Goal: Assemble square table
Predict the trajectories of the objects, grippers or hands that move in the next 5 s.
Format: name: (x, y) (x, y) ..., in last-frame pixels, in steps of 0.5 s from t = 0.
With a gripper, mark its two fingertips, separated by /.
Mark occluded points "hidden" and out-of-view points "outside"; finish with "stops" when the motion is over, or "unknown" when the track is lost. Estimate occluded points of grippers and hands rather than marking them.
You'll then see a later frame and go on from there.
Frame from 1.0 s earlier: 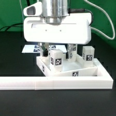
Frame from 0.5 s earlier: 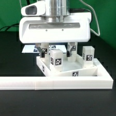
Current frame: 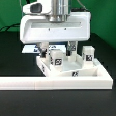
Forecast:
white square tabletop: (66, 66) (65, 66) (65, 66) (64, 65) (63, 65) (64, 65) (64, 65) (64, 65) (64, 65) (67, 66) (72, 68)
white tagged table leg: (88, 57) (88, 57) (88, 57) (87, 56) (86, 55) (87, 56) (87, 56) (87, 56) (87, 56) (89, 58) (92, 61)
white tagged table leg: (45, 51) (44, 51) (44, 51) (42, 51) (41, 52) (43, 51) (43, 51) (43, 51) (43, 51) (47, 51) (55, 51)
white tagged table leg: (72, 50) (72, 50) (72, 50) (69, 50) (67, 49) (70, 50) (70, 50) (70, 50) (70, 50) (75, 51) (85, 53)
gripper: (45, 57)/(66, 56) (51, 57)/(60, 56) (51, 57)/(60, 57) (53, 56)/(60, 57) (56, 55)/(60, 58) (54, 55)/(60, 59) (52, 55)/(67, 59) (50, 56)/(71, 58) (47, 57)/(68, 57) (51, 57)/(60, 57) (50, 57)/(60, 57)

